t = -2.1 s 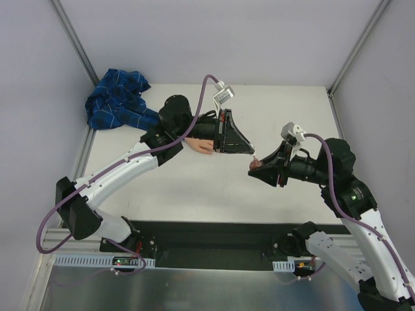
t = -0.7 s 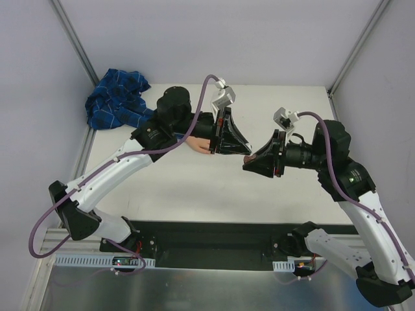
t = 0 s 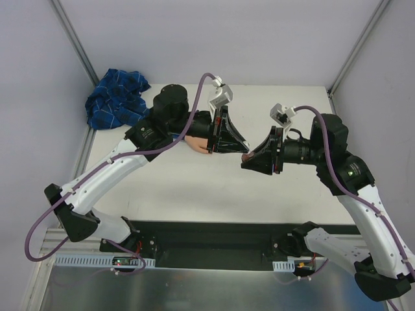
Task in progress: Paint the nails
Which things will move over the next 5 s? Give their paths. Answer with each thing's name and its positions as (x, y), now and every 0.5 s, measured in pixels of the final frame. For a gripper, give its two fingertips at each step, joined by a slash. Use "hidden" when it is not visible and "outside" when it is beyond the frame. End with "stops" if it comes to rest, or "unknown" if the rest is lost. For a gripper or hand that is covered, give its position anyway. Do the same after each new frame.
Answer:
pink nail polish bottle: (247, 157) (247, 148) (247, 142) (246, 138) (248, 138) (248, 141) (241, 165) (239, 155) (236, 144) (240, 141) (241, 166)
white nail polish brush cap: (246, 146) (246, 139) hidden hidden hidden hidden (241, 154) (238, 146) (235, 137) (238, 133) (241, 155)
robot's left gripper: (249, 150)/(249, 152) (241, 145)/(244, 157) (226, 119)/(239, 130) (234, 119)/(249, 124) (241, 122)/(250, 125) (248, 132)/(251, 134) (248, 160)/(247, 164) (233, 135)/(235, 158) (225, 119)/(236, 129) (241, 130)/(244, 133) (247, 159)/(246, 162)
robot's right gripper: (242, 163)/(243, 159) (241, 152)/(242, 148) (236, 146)/(239, 142) (238, 141)/(242, 137) (239, 140)/(243, 137) (239, 142)/(242, 139) (236, 171)/(235, 166) (233, 162)/(234, 157) (230, 149)/(233, 145) (232, 144)/(236, 140) (234, 174)/(234, 168)

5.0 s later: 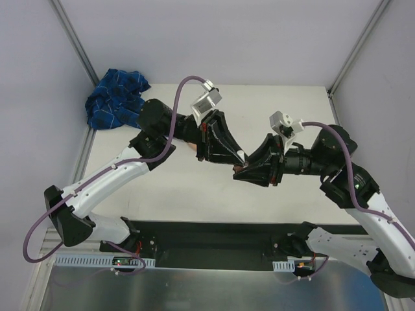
pink nail polish bottle: (241, 167) (244, 161) (237, 146) (240, 156) (241, 176) (241, 170) (242, 152) (245, 145) (245, 154) (242, 175) (239, 152)
white nail polish brush cap: (241, 155) (243, 152) (236, 138) hidden (241, 168) (241, 162) (241, 145) (243, 138) hidden (241, 169) (238, 145)
robot's left gripper: (247, 159)/(246, 162) (237, 137)/(237, 157) (227, 119)/(237, 131) (242, 130)/(245, 134) (250, 166)/(248, 169) (245, 147)/(242, 165) (218, 121)/(231, 135) (236, 125)/(248, 135) (252, 146)/(252, 148) (245, 151)/(238, 170) (228, 123)/(237, 140)
robot's right gripper: (234, 174)/(234, 168) (236, 165)/(237, 160) (231, 149)/(234, 145) (233, 146)/(236, 142) (236, 179)/(237, 173) (235, 176)/(235, 171) (237, 156)/(240, 151) (239, 149)/(242, 144) (239, 158)/(241, 154) (237, 186)/(235, 180) (233, 155)/(236, 150)

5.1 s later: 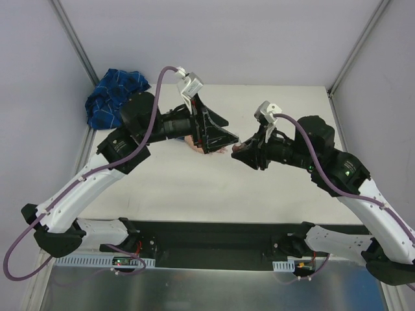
pink nail polish bottle: (239, 148) (241, 147) (243, 156) (243, 180) (248, 160) (252, 152) (253, 156) (246, 178) (247, 163) (249, 151) (248, 156)
white nail polish brush cap: (237, 141) hidden hidden (243, 171) (247, 153) hidden hidden (246, 169) (246, 154) (248, 141) (248, 145)
robot's left gripper: (229, 123)/(239, 137) (236, 129)/(245, 138) (248, 156)/(248, 158) (248, 154)/(244, 171) (236, 128)/(246, 142) (250, 134)/(259, 146) (257, 148)/(257, 150) (249, 156)/(240, 173) (233, 124)/(241, 146) (247, 132)/(256, 143) (254, 155)/(254, 158)
robot's right gripper: (233, 153)/(236, 149) (234, 150)/(238, 145) (235, 171)/(237, 166) (239, 186)/(239, 180) (241, 165)/(243, 159) (243, 155)/(246, 150) (245, 158)/(248, 153) (241, 187)/(240, 181) (238, 157)/(241, 152) (241, 151)/(244, 147) (239, 165)/(241, 160)

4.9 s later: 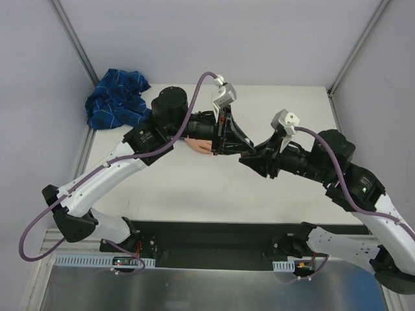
pink nail polish bottle: (249, 153) (244, 178) (248, 163) (246, 161) (241, 181) (244, 186) (247, 159) (248, 158) (247, 173) (249, 181) (249, 168)
white nail polish brush cap: (248, 142) (243, 169) (247, 156) hidden (238, 174) (241, 178) (243, 151) hidden (243, 164) (244, 174) (243, 160)
robot's left gripper: (255, 148)/(255, 151) (243, 159)/(234, 179) (239, 134)/(242, 155) (252, 139)/(255, 144) (252, 164)/(251, 167) (244, 166)/(231, 188) (238, 130)/(244, 150) (249, 138)/(251, 140) (250, 162)/(249, 165) (251, 148)/(243, 169) (247, 153)/(248, 165)
robot's right gripper: (240, 158)/(243, 153) (235, 190)/(234, 184) (242, 166)/(244, 161) (241, 156)/(244, 151) (240, 179)/(241, 173) (239, 196)/(238, 190) (240, 161)/(242, 156) (241, 150)/(245, 146) (240, 178)/(241, 172) (241, 187)/(242, 180) (240, 170)/(242, 165)

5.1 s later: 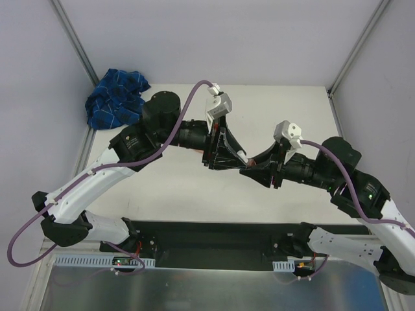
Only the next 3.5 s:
pink nail polish bottle: (249, 165) (245, 161) (227, 157) (180, 167) hidden hidden hidden (154, 186)
white nail polish brush cap: (243, 156) (240, 153) (230, 147) hidden hidden hidden hidden (153, 181)
robot's left gripper: (247, 155)/(248, 164) (245, 155)/(246, 158) (226, 148)/(228, 151) (155, 172)/(158, 172) (151, 178)/(154, 177) (150, 182)/(153, 181) (144, 184)/(158, 178) (159, 147)/(183, 144)
robot's right gripper: (241, 168)/(243, 163) (239, 166)/(241, 161) (246, 164)/(263, 145) (256, 165)/(276, 151) (253, 169)/(273, 155) (253, 169)/(273, 156) (253, 170)/(273, 157) (287, 161)/(316, 156)

